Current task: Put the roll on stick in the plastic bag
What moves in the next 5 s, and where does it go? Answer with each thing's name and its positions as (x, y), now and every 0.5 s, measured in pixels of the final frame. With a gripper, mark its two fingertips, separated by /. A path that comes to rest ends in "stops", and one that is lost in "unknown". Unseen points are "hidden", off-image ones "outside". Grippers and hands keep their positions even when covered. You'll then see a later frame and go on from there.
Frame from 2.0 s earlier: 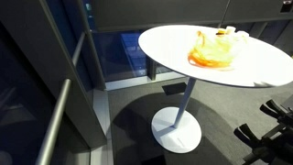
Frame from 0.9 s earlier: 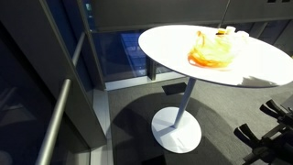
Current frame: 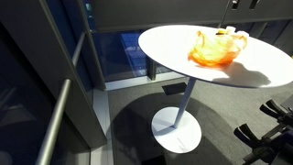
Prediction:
white roll-on stick: (227, 38) (227, 38) (227, 38) (227, 38) (227, 38) (227, 38) (227, 38) (227, 38) (227, 39) (227, 38) (227, 33)
gripper: (250, 11)/(234, 10) (239, 17)/(224, 16) (238, 18)/(223, 18) (234, 22)/(220, 22) (231, 24)/(217, 24) (236, 25)/(222, 24) (237, 28)/(223, 29) (236, 30)/(224, 30) (234, 30)/(226, 30) (232, 30)/(227, 30) (231, 27)/(225, 27)

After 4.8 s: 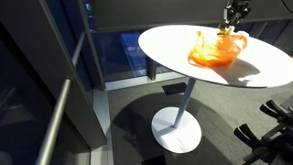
white roll-on stick: (227, 37) (227, 26) (224, 15) (220, 14) (220, 21) (219, 29) (216, 35) (213, 40) stops
gripper: (232, 29)/(226, 29) (231, 20)/(226, 20) (231, 4)/(225, 4) (226, 1)/(220, 1) (227, 10)/(222, 10) (227, 18)/(222, 17) (222, 24)/(217, 24) (219, 29)/(214, 29) (219, 30)/(214, 31) (220, 32)/(215, 32) (224, 30)/(214, 30)

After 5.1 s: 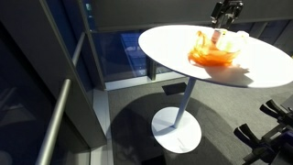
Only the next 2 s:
gripper: (225, 28)/(213, 29) (233, 24)/(219, 24) (255, 15)/(240, 16) (285, 0)/(269, 2) outside

